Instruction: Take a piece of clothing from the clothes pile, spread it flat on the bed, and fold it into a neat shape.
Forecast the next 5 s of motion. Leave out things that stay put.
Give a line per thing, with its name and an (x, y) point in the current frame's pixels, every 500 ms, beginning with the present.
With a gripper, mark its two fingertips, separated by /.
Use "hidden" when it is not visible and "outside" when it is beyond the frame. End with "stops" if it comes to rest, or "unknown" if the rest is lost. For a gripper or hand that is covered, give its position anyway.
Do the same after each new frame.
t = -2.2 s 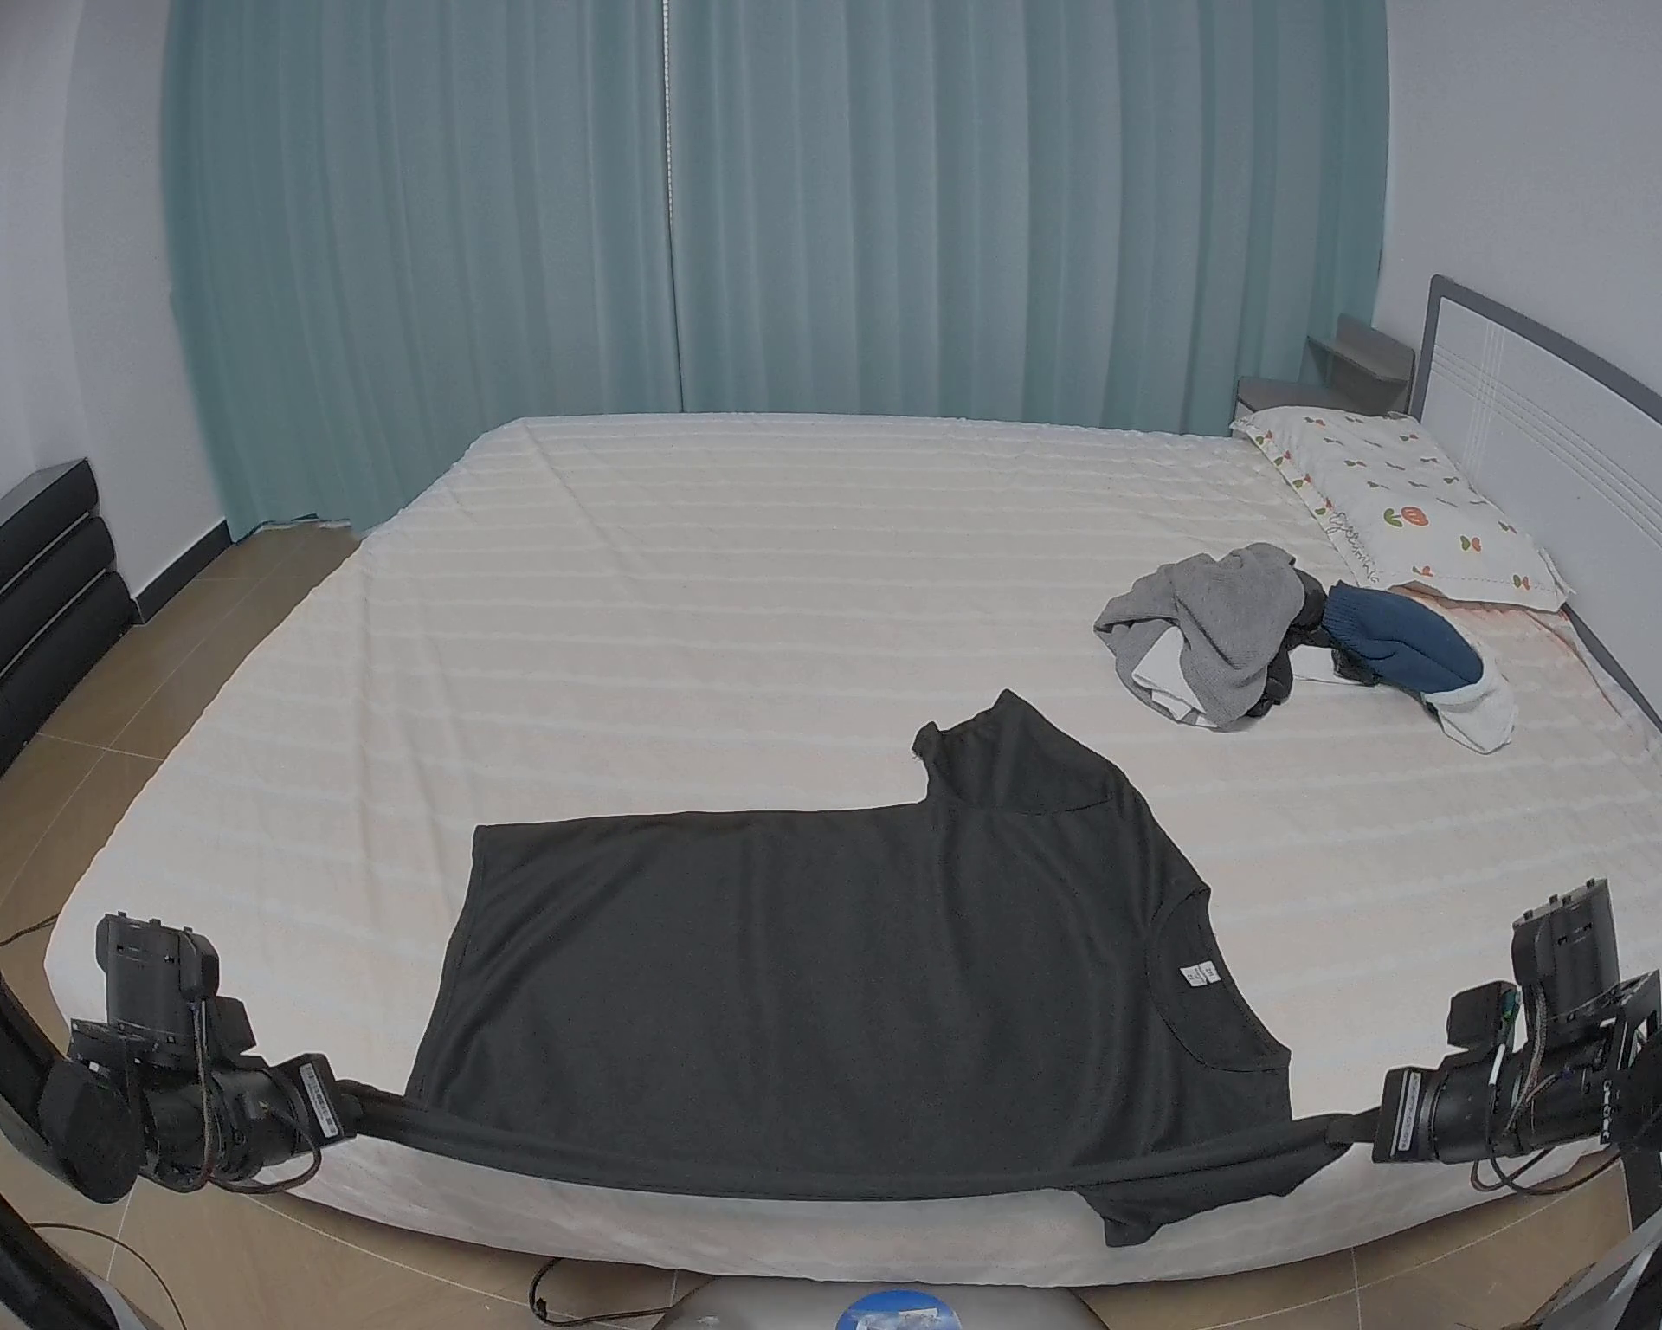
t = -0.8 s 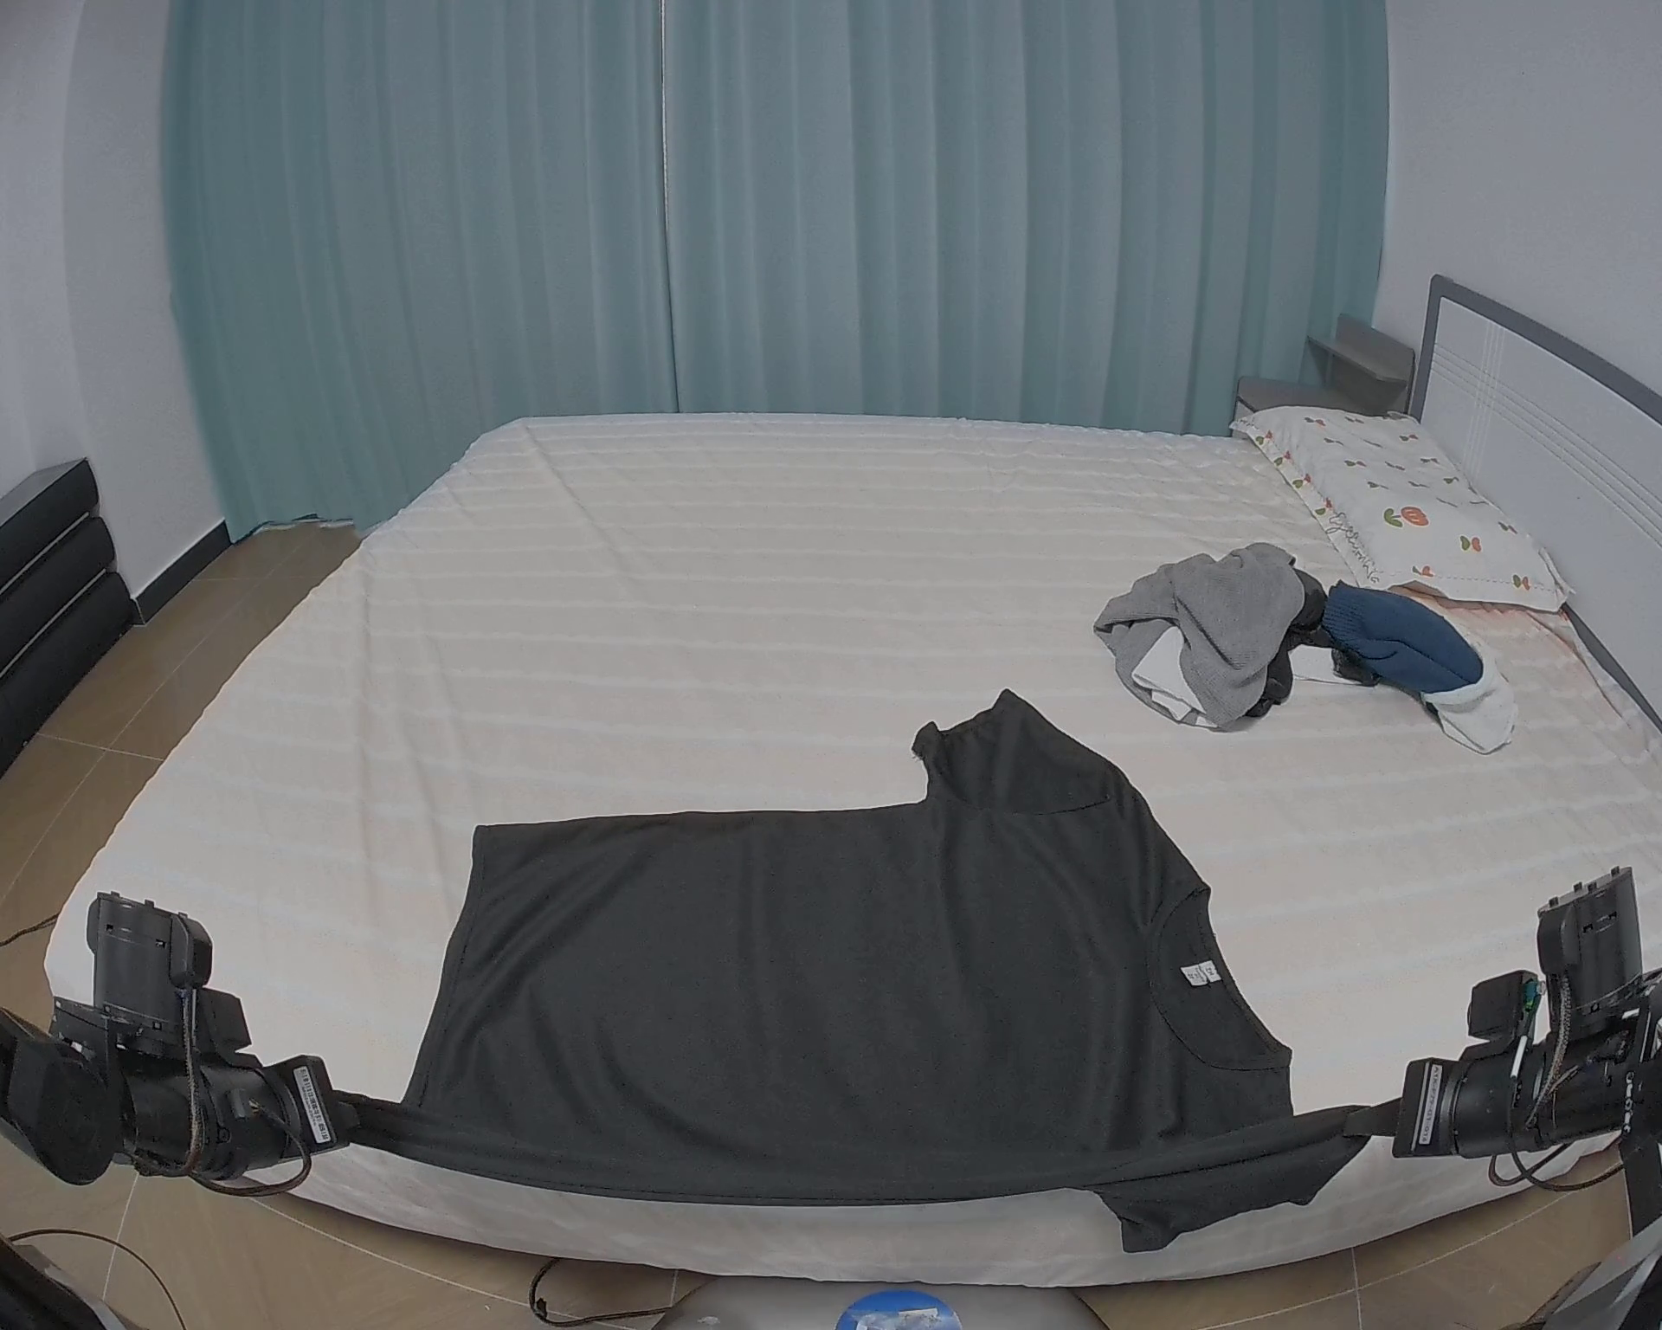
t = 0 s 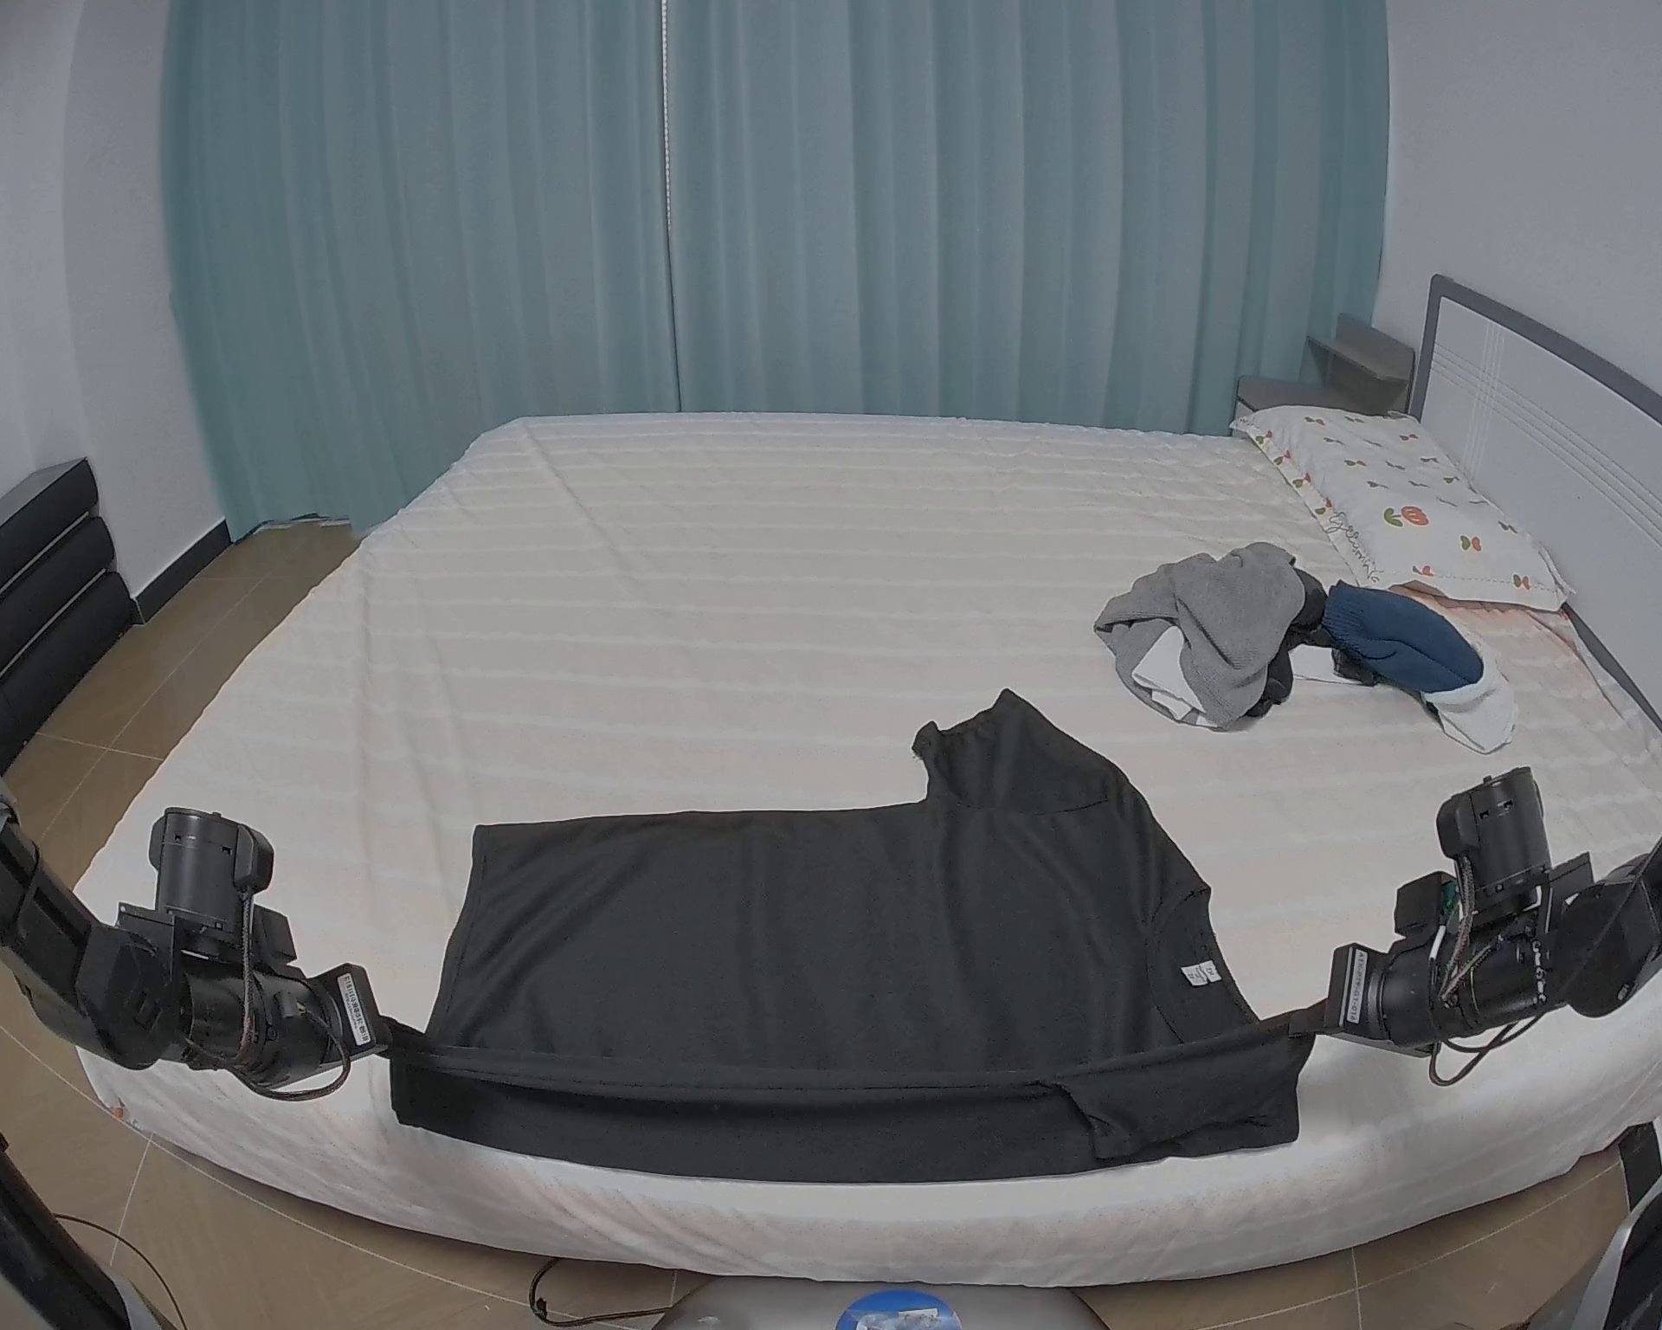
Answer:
black T-shirt: (862, 979) (860, 977) (860, 977) (860, 977) (860, 977) (861, 977) (871, 978) (892, 981) stops
robot's left gripper: (380, 1040)/(387, 1037) (402, 1029)/(408, 1026) (426, 1026)/(432, 1023) (401, 1041)/(468, 1010) (366, 1010)/(457, 953) (387, 1039)/(464, 957) (401, 1053)/(471, 963) (468, 1059)/(544, 968) (496, 1067)/(578, 984) (488, 993)/(551, 892) (473, 1005)/(548, 920)
robot's right gripper: (1297, 1010)/(1301, 1012) (1270, 1001)/(1275, 1003) (1248, 997)/(1253, 999) (1206, 988)/(1281, 1015) (1235, 947)/(1311, 1010) (1264, 966)/(1323, 1044) (1263, 994)/(1321, 1071) stops

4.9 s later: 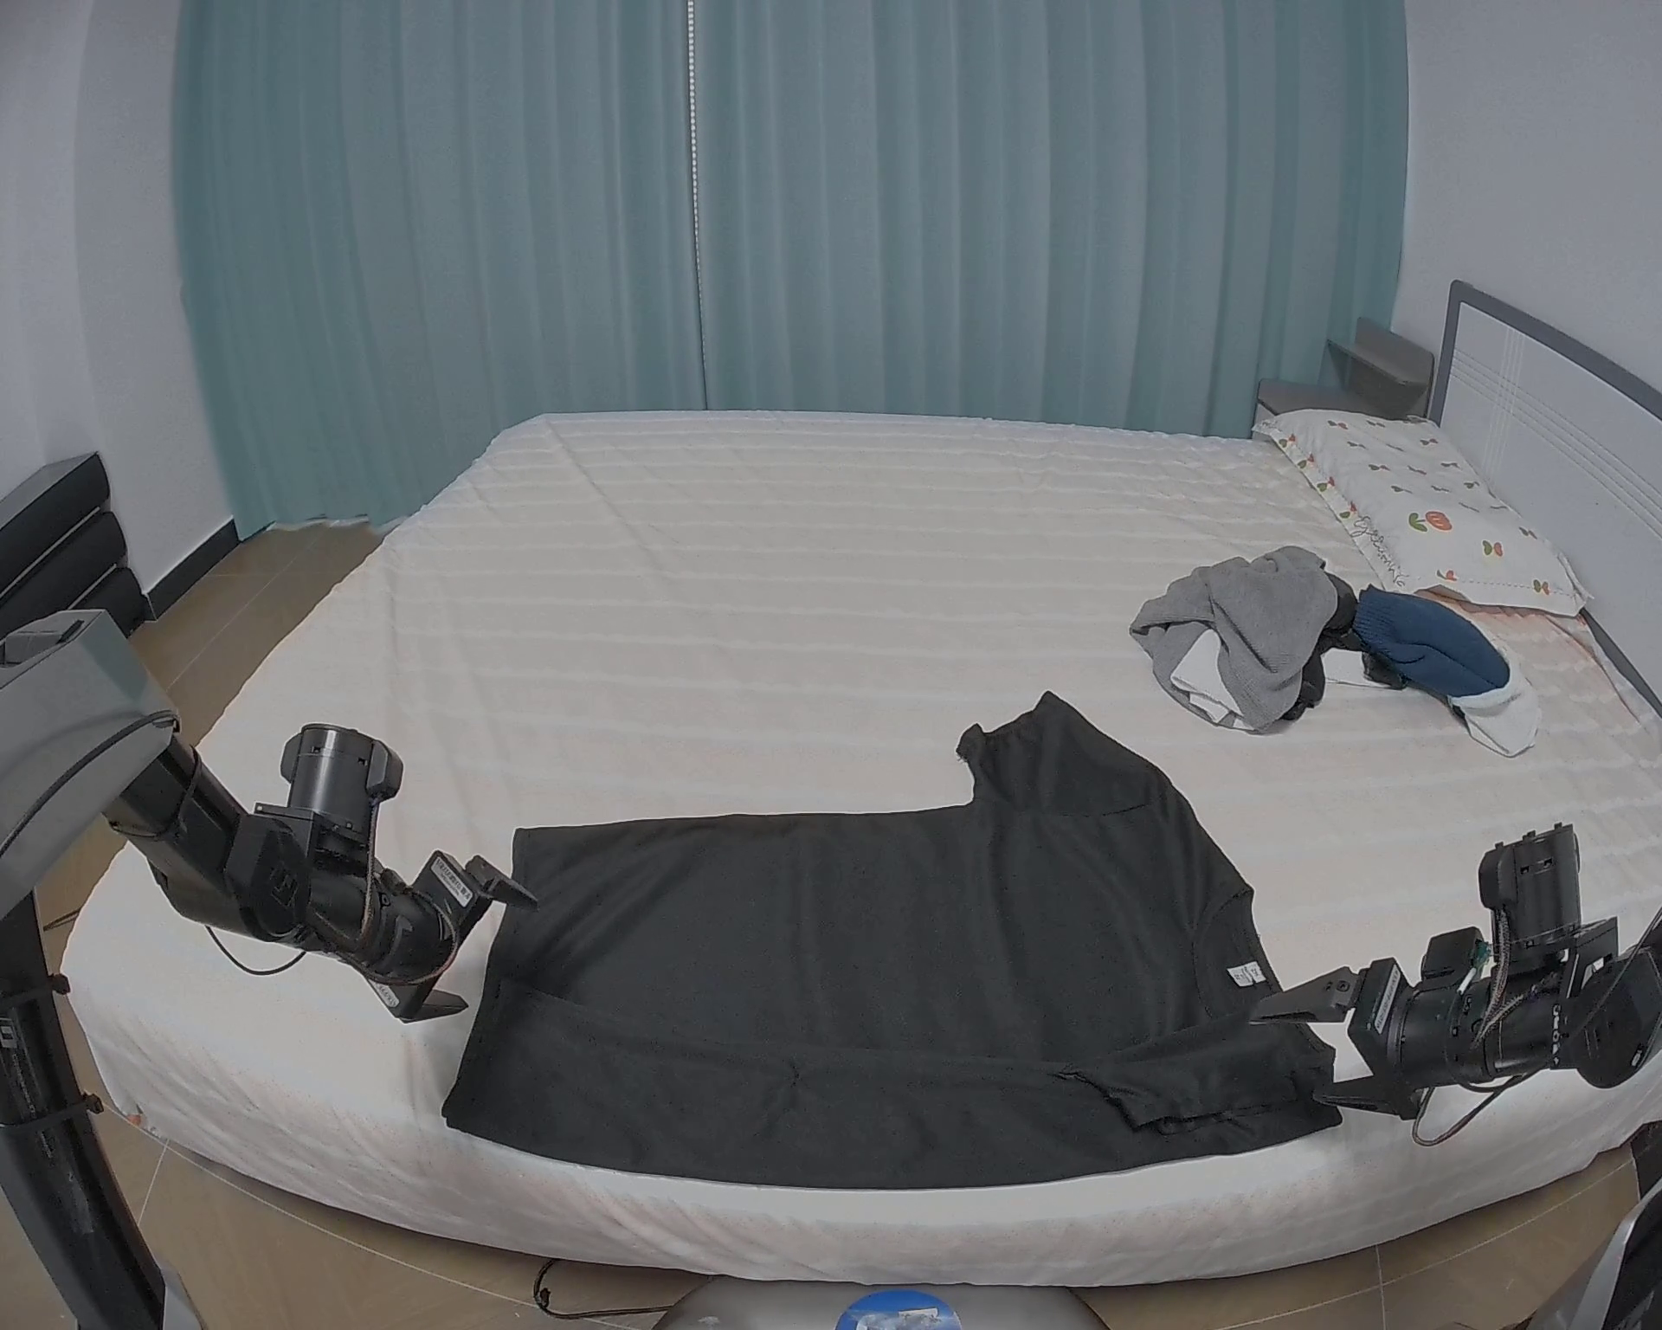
robot's left gripper: (467, 1004)/(537, 913) (505, 999)/(582, 921) (491, 1013)/(572, 939) (509, 1002)/(545, 969) (499, 1011)/(504, 1007) (482, 1010)/(487, 1006) (482, 1010)/(487, 1006) (484, 1011)/(489, 1007) (481, 1011)/(486, 1007) (474, 1004)/(478, 1000) (480, 1009)/(491, 998)
robot's right gripper: (1262, 1003)/(1320, 1079) (1258, 1010)/(1318, 1085) (1258, 1012)/(1317, 1086) (1258, 1012)/(1318, 1086) (1273, 985)/(1332, 1062) (1258, 967)/(1323, 1029) (1220, 969)/(1290, 1010) (1237, 1000)/(1261, 1014) (1275, 988)/(1278, 991) (1289, 962)/(1292, 964) (1261, 963)/(1265, 965)

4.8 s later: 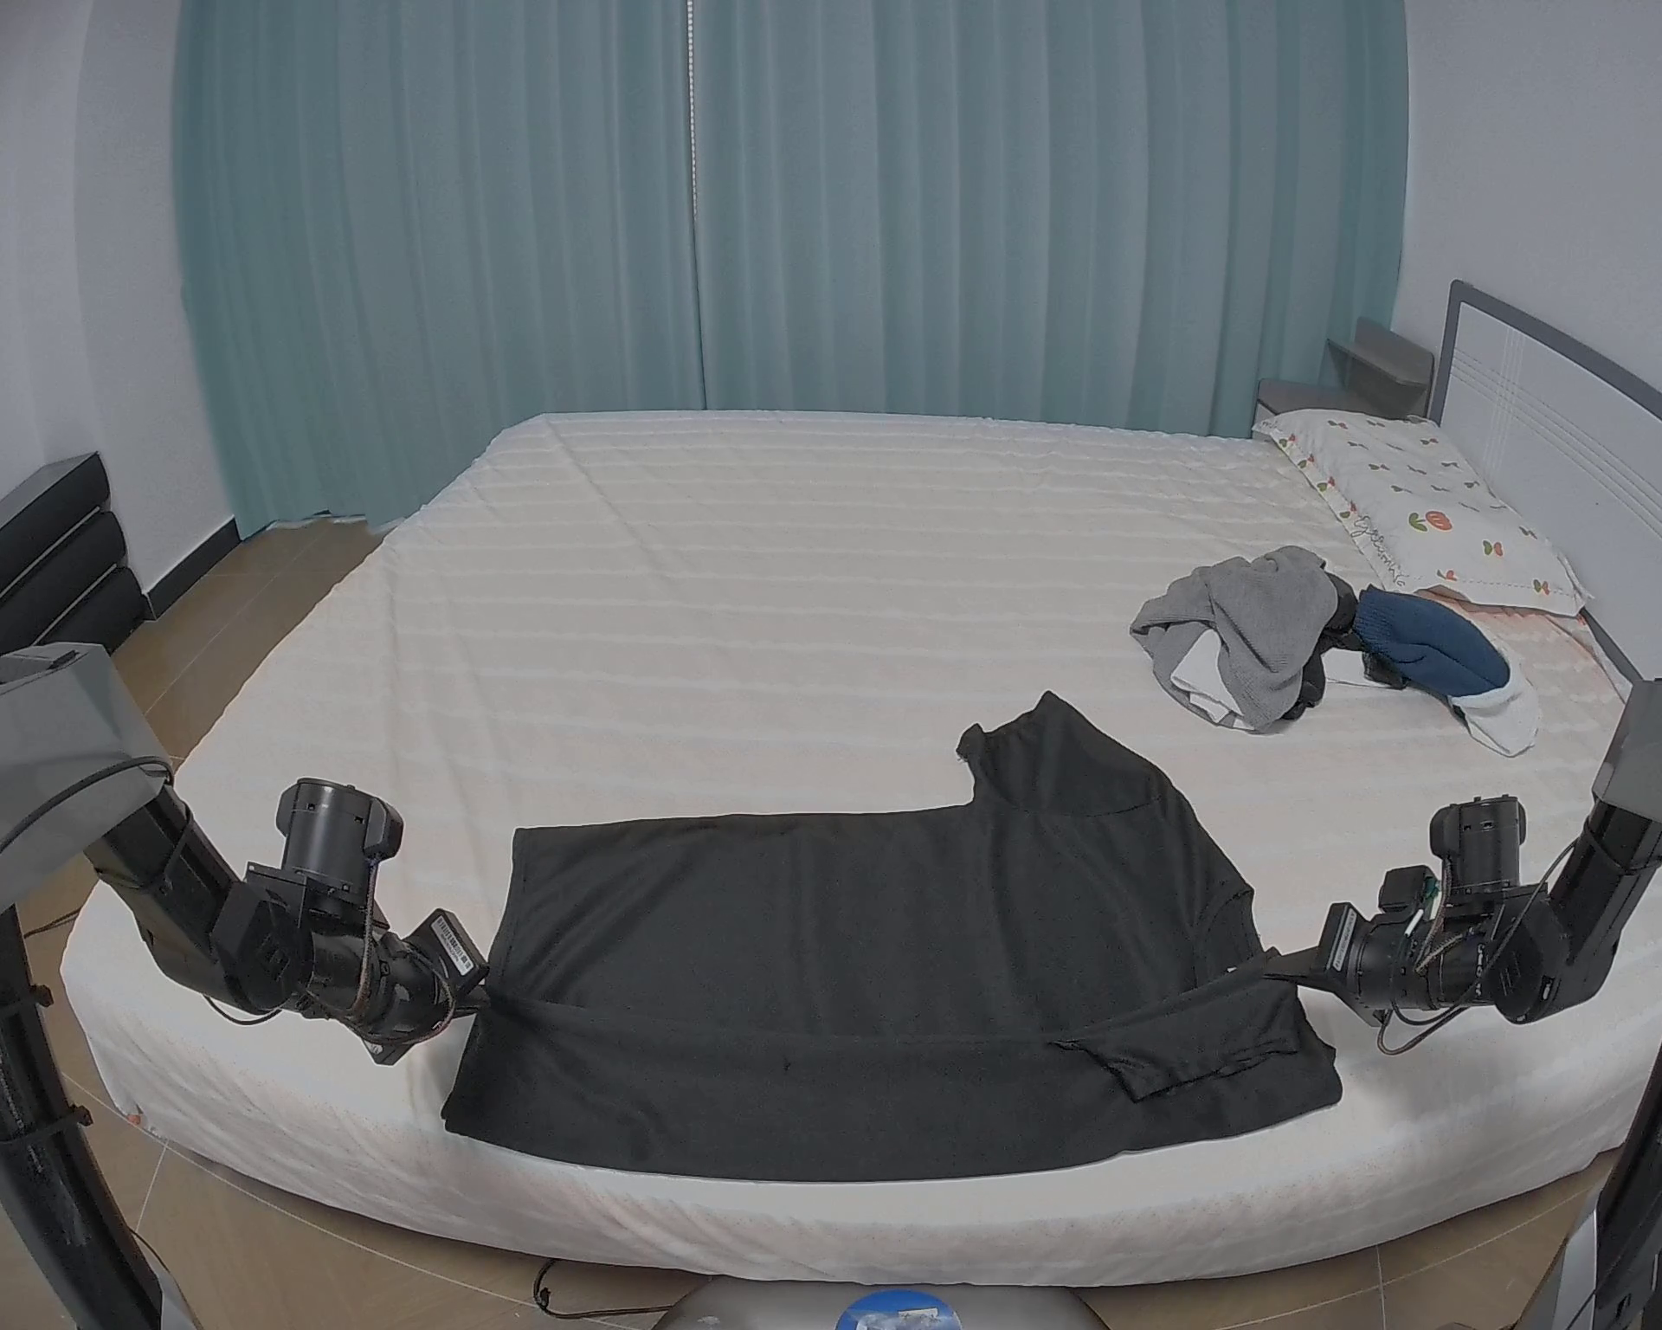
robot's left gripper: (479, 1004)/(483, 1000) (449, 1044)/(530, 969) (429, 1041)/(500, 953) (449, 1068)/(509, 966) stops
robot's right gripper: (1272, 957)/(1275, 960) (1234, 950)/(1275, 983) (1245, 932)/(1294, 1016) (1198, 985)/(1252, 1075) (1185, 996)/(1240, 1085) (1185, 980)/(1238, 1068) (1221, 1034)/(1224, 1038) (1221, 1037)/(1235, 1059) (1201, 990)/(1250, 1074) (1232, 1032)/(1238, 1042) (1246, 1033)/(1249, 1038)

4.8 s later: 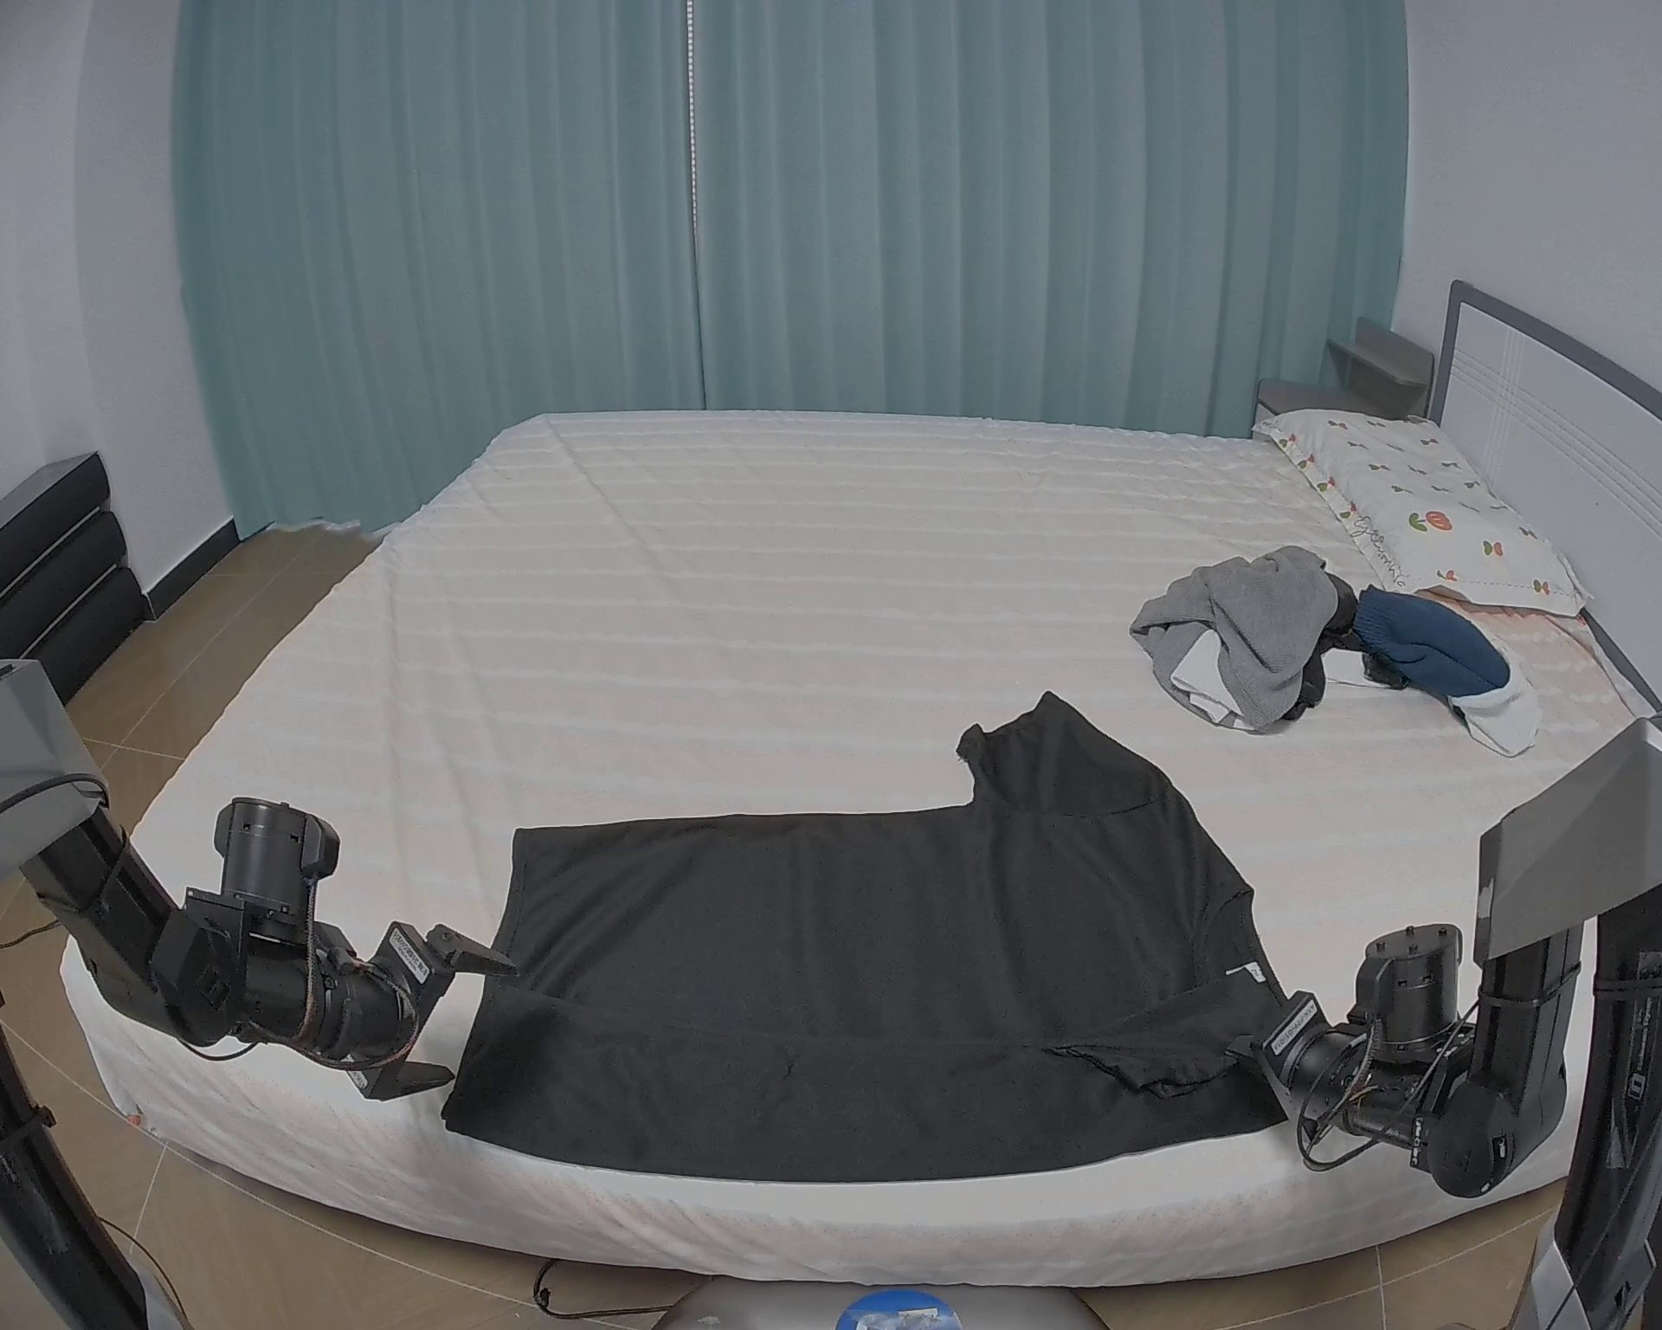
robot's right gripper: (1240, 1035)/(1242, 1039) (1248, 1035)/(1250, 1040) (1250, 1029)/(1253, 1034) (1251, 1048)/(1254, 1053) (1235, 1033)/(1296, 1105) (1253, 952)/(1307, 1027) (1231, 954)/(1270, 1007) (1258, 982)/(1261, 986) (1261, 932)/(1307, 1010) (1294, 904)/(1322, 996) (1292, 904)/(1320, 997)

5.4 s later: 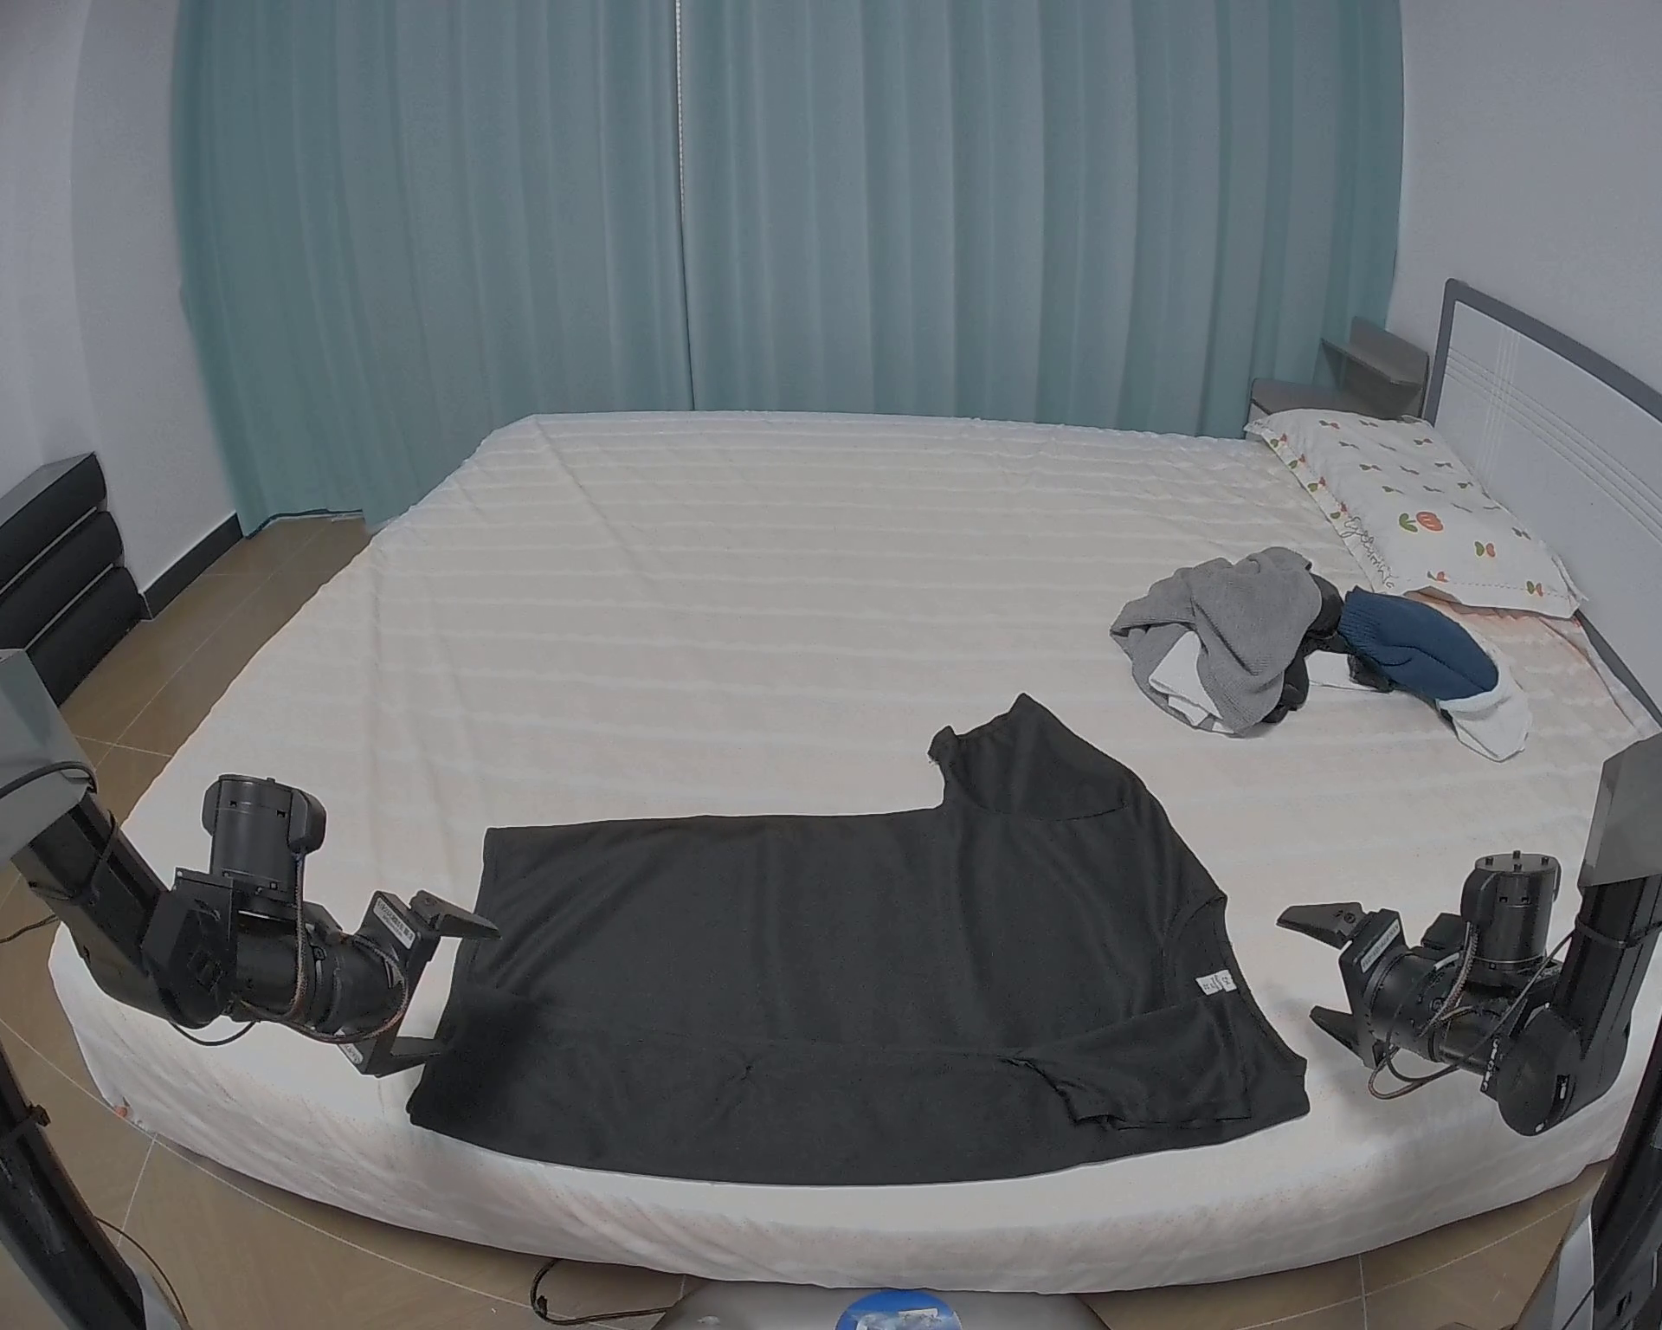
black T-shirt: (870, 979) (884, 981) (898, 983) (906, 991) (906, 1008) stops
robot's left gripper: (443, 1043)/(492, 933) (435, 1032)/(480, 919) (434, 1030)/(477, 917) (438, 1026)/(481, 913) (444, 921)/(492, 812) (485, 858)/(551, 783) (505, 874)/(573, 808) (531, 849)/(535, 845) (518, 835)/(521, 831) stops
robot's right gripper: (1290, 909)/(1318, 1001) (1289, 913)/(1318, 1006) (1289, 914)/(1318, 1006) (1288, 912)/(1318, 1005) (1281, 917)/(1311, 1009) (1275, 921)/(1306, 1012) (1272, 913)/(1303, 1004) (1258, 881)/(1293, 967) (1194, 817)/(1250, 882) (1159, 746)/(1228, 797) (1132, 749)/(1201, 797)

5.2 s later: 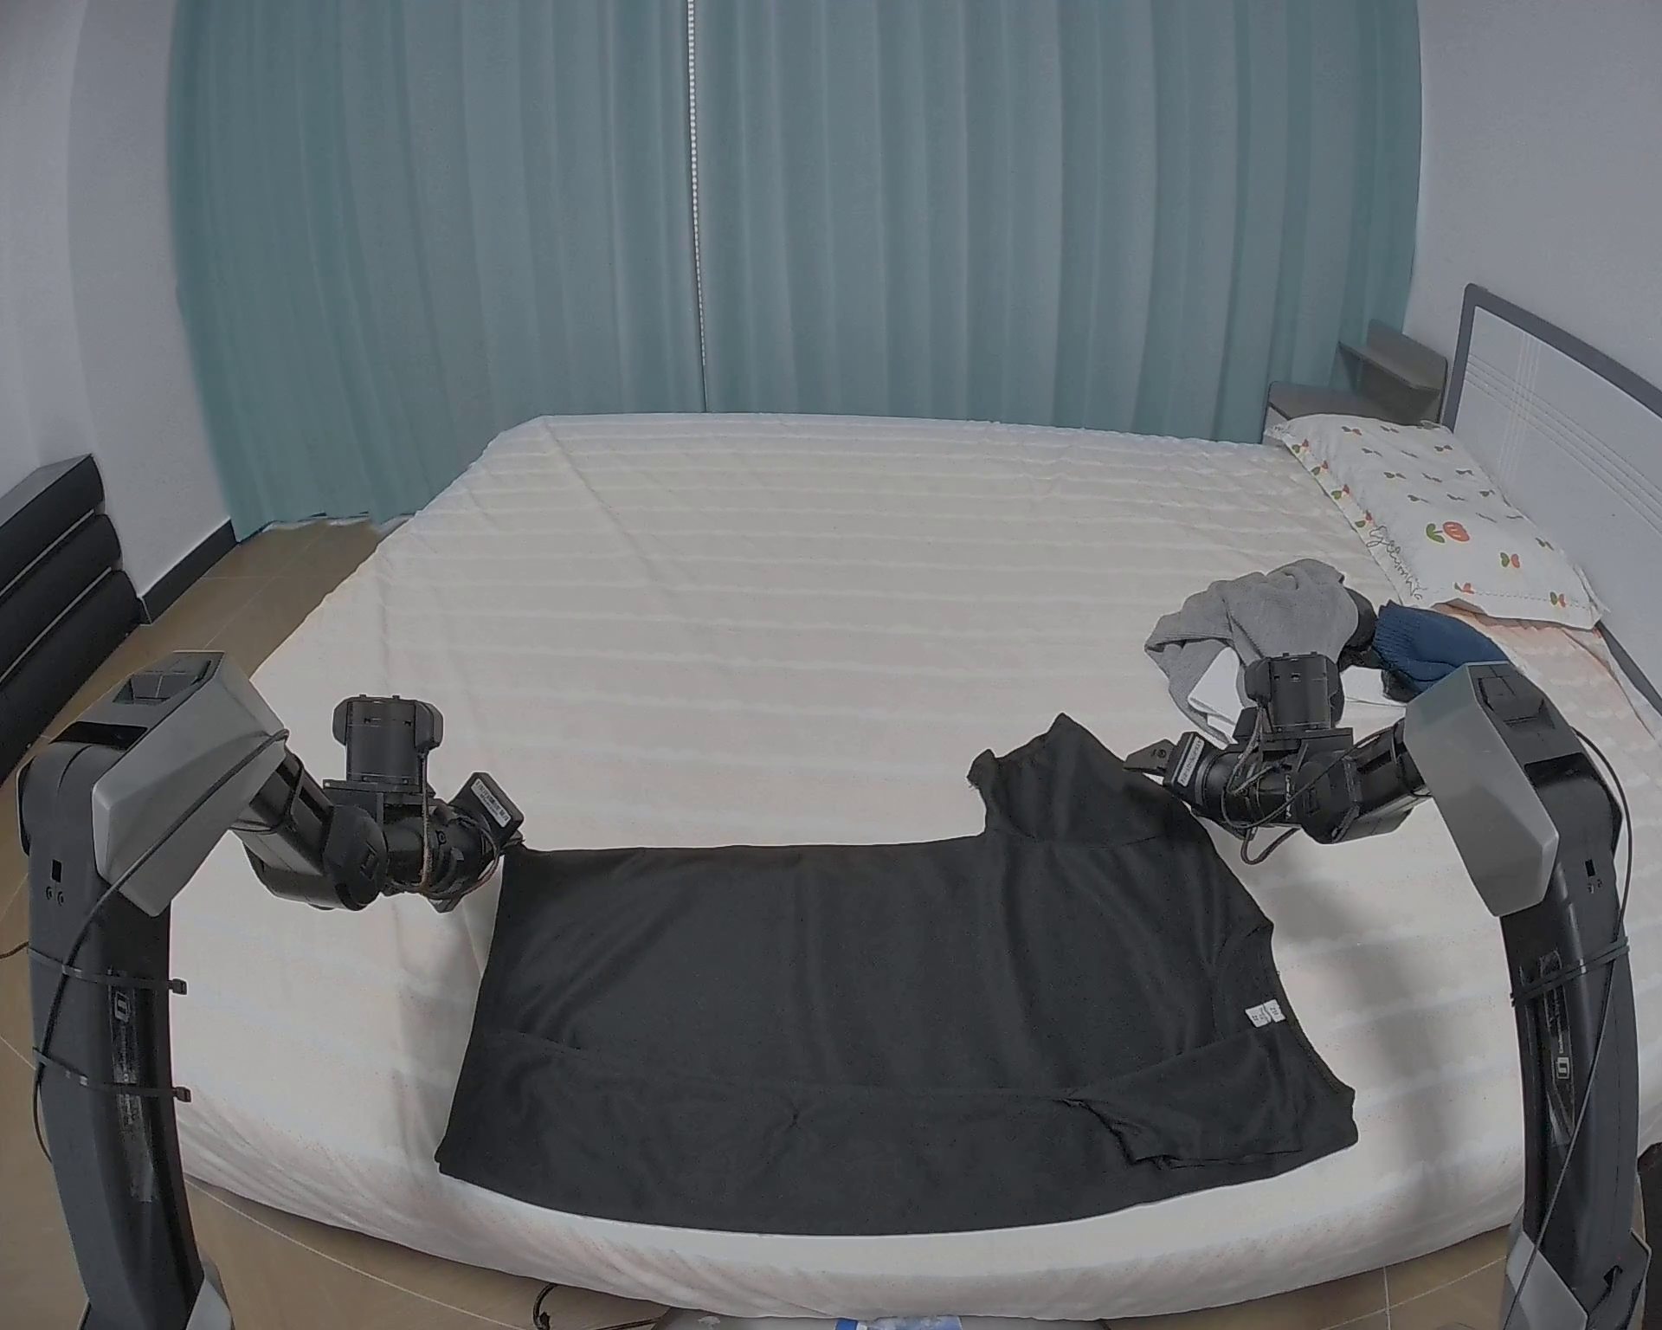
black T-shirt: (904, 1016) (904, 1016) (898, 1005) (898, 1003) (898, 1000) (896, 1004) (896, 1028) (898, 1059) (898, 1076) stops
robot's left gripper: (514, 842)/(517, 838) (510, 836)/(514, 832) (489, 816)/(492, 812) (479, 811)/(483, 807) (475, 801)/(479, 796) (473, 818)/(477, 814) (463, 880)/(467, 877) (457, 956)/(462, 954) (449, 1026)/(455, 1024) (409, 1037)/(508, 1014) (422, 968)/(505, 905)
robot's right gripper: (1140, 758)/(1195, 796) (1186, 780)/(1190, 783) (1214, 739)/(1217, 743) (1229, 742)/(1232, 746) (1236, 738)/(1239, 742) (1246, 758)/(1249, 762) (1259, 840)/(1263, 843) (1283, 923)/(1287, 925) (1290, 983)/(1294, 984) (1255, 948)/(1330, 985) (1257, 874)/(1318, 944)

